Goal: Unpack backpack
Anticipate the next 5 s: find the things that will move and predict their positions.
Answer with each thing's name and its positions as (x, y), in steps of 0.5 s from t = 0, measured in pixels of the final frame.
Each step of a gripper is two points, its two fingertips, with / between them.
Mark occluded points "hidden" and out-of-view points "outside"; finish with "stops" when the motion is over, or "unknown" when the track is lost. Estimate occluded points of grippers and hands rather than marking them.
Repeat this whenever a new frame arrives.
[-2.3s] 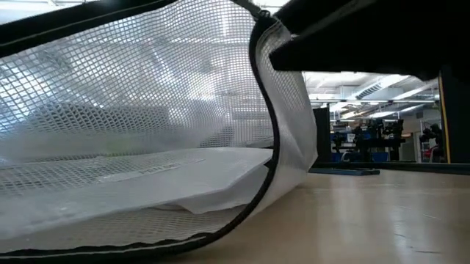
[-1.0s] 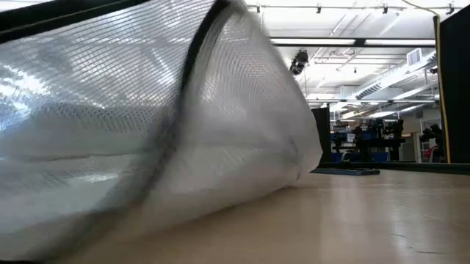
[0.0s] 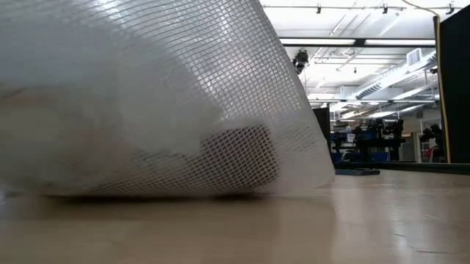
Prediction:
white mesh zipper pouch: (151, 92) (147, 88) (146, 88) (145, 88) (157, 81) (181, 65) (154, 47) (113, 48) (115, 44) (123, 48) (112, 66)

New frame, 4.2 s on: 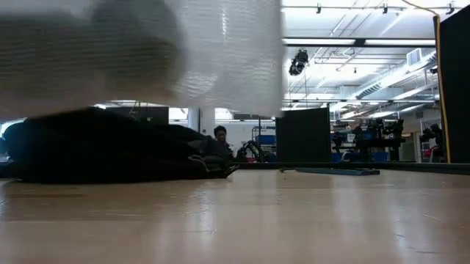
white mesh zipper pouch: (128, 37) (119, 55) (108, 73) (81, 84) (99, 84) (110, 84) (115, 87) (114, 89) (117, 89) (125, 89) (132, 95)
robot's right gripper: outside outside outside outside outside outside (178, 5)/(178, 5) (228, 48)/(228, 48) (244, 59)/(244, 59) (281, 71)/(281, 71) (311, 73)/(311, 73)

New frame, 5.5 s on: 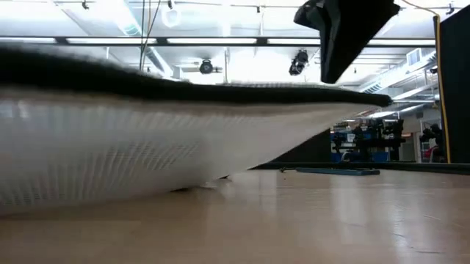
white mesh zipper pouch: (147, 128) (154, 152) (160, 175) (185, 183) (323, 183) (356, 183) stops
robot's left gripper: outside outside outside (59, 101)/outside (110, 95)/(93, 95) (129, 81)/(125, 81) (107, 81)/(104, 80) (88, 95)/(78, 94) (93, 96)/(76, 95) (99, 124)/(84, 132) (115, 134)/(110, 139)
robot's right gripper: (329, 81)/(329, 81) (313, 66)/(313, 66) (186, 21)/(188, 24) (201, 164)/(204, 163) (363, 161)/(363, 161) (291, 102)/(291, 102) (251, 118)/(251, 118) (243, 143)/(244, 143) (234, 72)/(234, 72) (254, 68)/(254, 68) (254, 70)/(254, 70)

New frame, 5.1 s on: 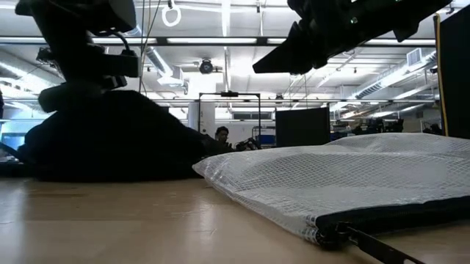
white mesh zipper pouch: (356, 183) (356, 183) (356, 183) (356, 183) (356, 183) (356, 183) (356, 183) (355, 177) (351, 165) (337, 152) (307, 130)
black backpack: (121, 139) (156, 113) (175, 96) (179, 95) (177, 95) (167, 95) (156, 97) (153, 97) (151, 97) (162, 97) (190, 96)
robot's left gripper: (117, 136)/(115, 138) (175, 59)/(175, 59) (189, 35)/(189, 35) (201, 36)/(201, 36) (186, 31)/(186, 31) (175, 31)/(175, 31) (172, 34)/(172, 34) (172, 36)/(172, 36) (172, 37)/(172, 37) (172, 38)/(172, 38) (193, 22)/(193, 22)
robot's right gripper: (254, 69)/(254, 70) (252, 65)/(252, 65) (247, 51)/(247, 53) (233, 89)/(234, 90) (252, 135)/(252, 135) (257, 137)/(258, 137) (289, 97)/(283, 103) (359, 176)/(342, 174) (355, 199)/(346, 196) (343, 142)/(330, 145) (267, 33)/(264, 52)

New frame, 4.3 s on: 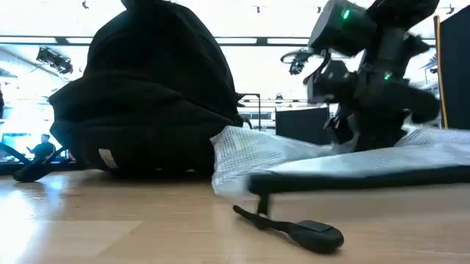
white mesh zipper pouch: (349, 161) (319, 139) (290, 116) (265, 101) (251, 102) (250, 118) (246, 123) (240, 126) (239, 131) hidden hidden
black backpack: (151, 97) (179, 96) (207, 96) (224, 96) (222, 98) (212, 102) (208, 104) (213, 104) (207, 104) (184, 104) (183, 113)
robot's left gripper: (172, 38)/(172, 38) (177, 35)/(177, 35) outside (248, 18)/(248, 18) (251, 2)/(251, 2) (247, 8)/(247, 8) (233, 16)/(233, 16) (238, 9)/(238, 9) (228, 18)/(228, 18) (204, 37)/(204, 37) (205, 63)/(205, 63)
robot's right gripper: (349, 180)/(338, 179) (302, 55)/(293, 70) (275, 92)/(279, 105) (259, 92)/(267, 102) (254, 86)/(263, 97) (249, 70)/(258, 90) (296, 26)/(283, 48) (264, 121)/(264, 121) (253, 90)/(253, 90) (294, 119)/(298, 120) (313, 137)/(322, 138)

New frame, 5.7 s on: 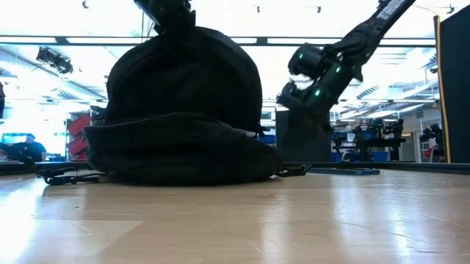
black backpack: (182, 114) (182, 114) (182, 114) (184, 113) (187, 111) (202, 103) (212, 96) (214, 95) (212, 98) (208, 97) (202, 104)
thin black cable: (287, 169) (287, 169) (286, 168) (273, 125) (257, 67) (262, 45) (245, 39) (219, 42) (198, 58) hidden hidden
robot's left gripper: (209, 60)/(209, 60) (209, 60)/(209, 60) (208, 61)/(208, 61) (203, 65)/(203, 65) (205, 63)/(205, 63) (221, 24)/(221, 24) (223, 10)/(223, 10) (227, 4)/(227, 4) outside (225, 2)/(225, 2) (203, 37)/(203, 37)
robot's right gripper: (284, 146)/(290, 149) (276, 175)/(283, 178) (278, 174)/(279, 174) (280, 105)/(280, 105) outside outside outside outside (236, 112)/(237, 113) (241, 58)/(241, 74) (296, 82)/(297, 85)

